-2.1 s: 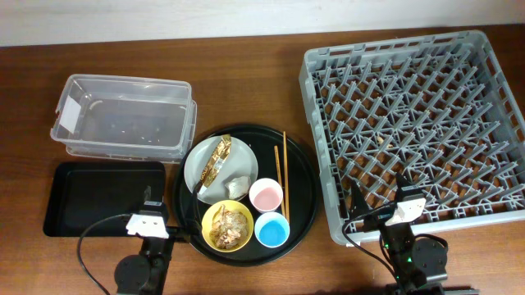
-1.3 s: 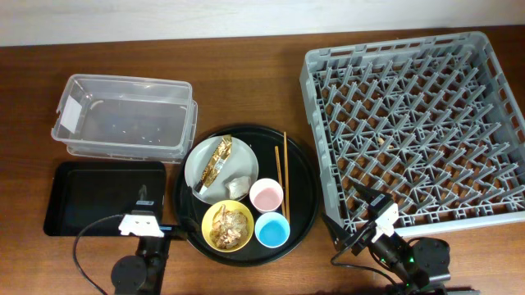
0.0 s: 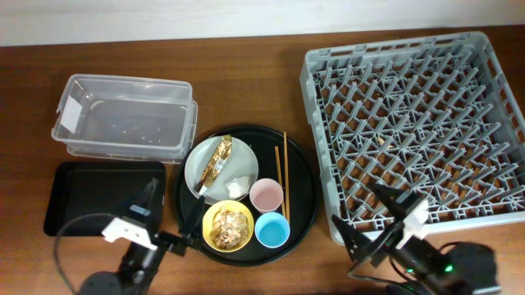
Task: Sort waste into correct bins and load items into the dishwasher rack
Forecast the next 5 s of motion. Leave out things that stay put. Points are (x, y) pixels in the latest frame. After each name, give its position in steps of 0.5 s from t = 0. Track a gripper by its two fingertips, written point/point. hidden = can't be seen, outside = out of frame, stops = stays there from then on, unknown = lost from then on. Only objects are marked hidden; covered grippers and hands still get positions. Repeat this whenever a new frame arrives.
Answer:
blue cup: (272, 229) (272, 229) (272, 229) (272, 229) (277, 231) hidden hidden (281, 235) (264, 176) (275, 183) (313, 184)
yellow bowl: (227, 226) (227, 226) (227, 226) (230, 225) (236, 224) (239, 222) (238, 221) (241, 221) stops
food scraps: (229, 228) (229, 228) (229, 228) (231, 227) (238, 226) hidden hidden hidden (242, 227) stops
robot's left gripper: (156, 179)/(201, 195) (158, 176)/(201, 180) (198, 194)/(219, 193) (203, 236)/(220, 233) (220, 227)/(239, 229) (241, 192)/(265, 195) (286, 236)/(303, 246) (296, 244)/(296, 244) (267, 183)/(267, 183) (270, 195)/(270, 195) (266, 178)/(272, 204)
robot's right gripper: (335, 215)/(369, 184) (331, 194)/(363, 182) (342, 214)/(374, 203) (344, 222)/(376, 212) (346, 221)/(380, 211) (346, 221)/(381, 211) (347, 223)/(381, 213) (348, 221)/(383, 212) (323, 214)/(339, 179) (285, 208)/(287, 173) (306, 188)/(314, 173)

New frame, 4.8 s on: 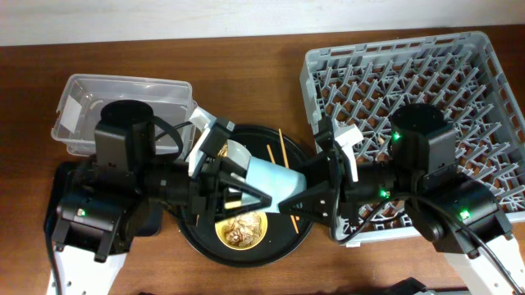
blue cup: (274, 185) (371, 183) (382, 175) (353, 189) (354, 191) (355, 193) (355, 193) (355, 193) hidden hidden (355, 193)
pink cup: hidden (274, 193) (274, 193) (274, 193) hidden hidden (265, 143) (297, 169) (298, 170) (321, 168) (403, 177)
robot's left gripper: (270, 191)/(269, 199) (240, 178)/(267, 189) (219, 179)/(259, 189) (222, 179)/(261, 185) (275, 189)/(297, 201) (283, 201)/(283, 201) (276, 148)/(276, 148) (290, 177)/(290, 177) (289, 181)/(289, 181) (274, 165)/(290, 190) (243, 161)/(280, 181)
robot's right gripper: (281, 205)/(282, 184) (376, 196)/(397, 198) (376, 181)/(398, 186) (345, 183)/(385, 188) (370, 193)/(416, 199) (371, 201)/(417, 208) (343, 205)/(381, 195) (303, 200)/(314, 166) (296, 199)/(298, 169) (317, 187)/(327, 170) (397, 186)/(425, 195)

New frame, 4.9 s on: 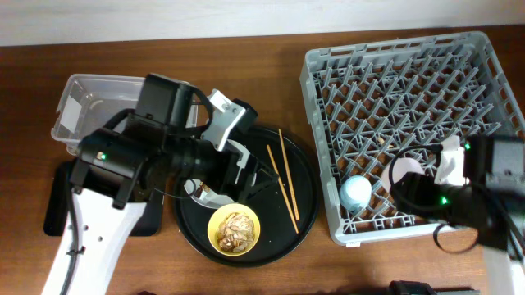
yellow bowl: (234, 229) (234, 229) (234, 229) (234, 229) (238, 229) (184, 198) (139, 174) (139, 170) (148, 170) (187, 198) (226, 225)
food scraps: (235, 232) (235, 232) (235, 232) hidden hidden hidden (134, 196) (133, 205) stops
robot's left gripper: (244, 158)/(277, 179) (233, 176)/(280, 194) (243, 185)/(288, 204) (254, 230)/(276, 238) (262, 240)/(262, 240) (178, 171)/(178, 171) (138, 159)/(138, 159) (139, 158)/(139, 158) (151, 164)/(151, 164) (237, 213)/(237, 213) (262, 247)/(267, 249)
robot's right gripper: (393, 191)/(420, 199) (395, 180)/(425, 189) (385, 158)/(425, 172) (395, 182)/(442, 194) (393, 179)/(439, 192) (392, 180)/(439, 193) (392, 180)/(439, 193) (392, 180)/(439, 193) (392, 180)/(439, 193) (392, 184)/(439, 197) (392, 186)/(438, 199)

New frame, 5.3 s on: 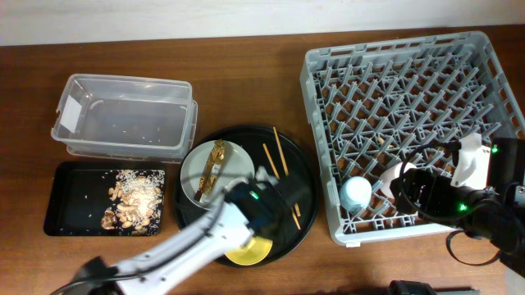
gold wrapper: (210, 170) (210, 170) (209, 158) (187, 139) (165, 131) (146, 123) stops
grey plate: (217, 175) (217, 175) (217, 175) (217, 175) (217, 175) (216, 176) (201, 183) (208, 175) (216, 176) stops
robot's left gripper: (235, 220)/(275, 233) (201, 171)/(228, 173) (212, 172)/(212, 172) (147, 114)/(161, 106) (202, 152)/(223, 149) (228, 183)/(253, 187) (233, 195)/(233, 195) (241, 172)/(243, 173) (212, 163)/(243, 164) (206, 154)/(233, 155) (214, 158)/(214, 158)

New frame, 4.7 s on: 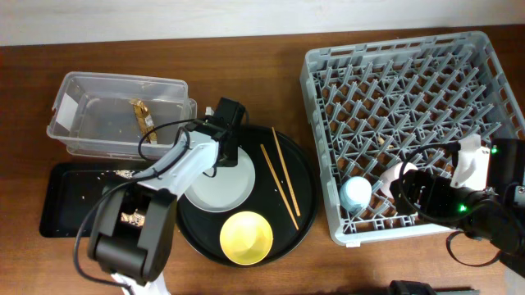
robot's left gripper: (205, 156)/(224, 156) (209, 134)/(209, 134) (153, 127)/(184, 121) (155, 149)/(206, 149) (151, 157)/(203, 158) (126, 166)/(179, 166) (141, 189)/(185, 189) (156, 187)/(197, 190) stops
robot's right gripper: (391, 187)/(438, 200) (391, 187)/(438, 201) (391, 188)/(438, 201) (391, 190)/(438, 204) (391, 190)/(438, 204) (391, 190)/(438, 204) (391, 190)/(438, 204) (391, 190)/(438, 204) (387, 174)/(431, 187) (295, 193)/(328, 181) (276, 178)/(295, 175)

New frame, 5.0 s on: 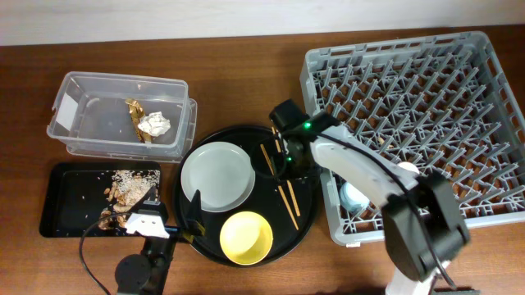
wooden chopstick: (285, 171) (295, 165) (321, 132) (334, 124) (332, 134) stops
wooden chopstick: (280, 187) (280, 187) (280, 187) (280, 187) (280, 187) (283, 186) (313, 141) (332, 124) (332, 132) stops
robot's right gripper: (276, 178)/(295, 175) (294, 180)/(294, 180) (330, 119)/(331, 119) (325, 136)/(337, 134) (268, 185)/(287, 177) (283, 196)/(283, 196) (321, 124)/(321, 124) (319, 135)/(349, 128) (328, 211)/(371, 173) (408, 192)/(467, 183) (370, 185)/(415, 180)

